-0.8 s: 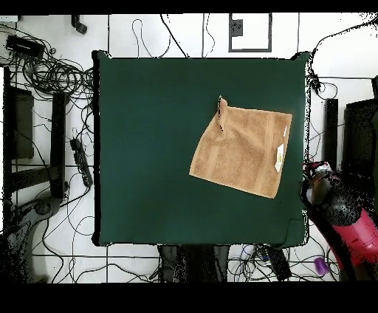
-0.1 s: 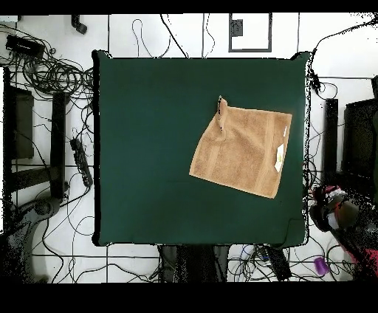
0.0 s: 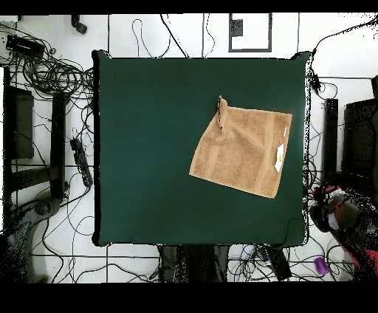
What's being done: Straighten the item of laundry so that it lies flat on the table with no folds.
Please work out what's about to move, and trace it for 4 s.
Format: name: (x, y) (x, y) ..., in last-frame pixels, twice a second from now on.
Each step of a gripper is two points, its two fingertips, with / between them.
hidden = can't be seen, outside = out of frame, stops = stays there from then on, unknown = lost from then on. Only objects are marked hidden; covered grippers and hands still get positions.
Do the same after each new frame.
gripper: (325, 190)/(330, 201) (314, 183)/(320, 193) (283, 174)/(292, 183) (258, 171)/(267, 180) (247, 161)/(256, 170) (248, 157)/(255, 166) (247, 157)/(255, 167) (233, 149)/(239, 160) (213, 149)/(218, 159)

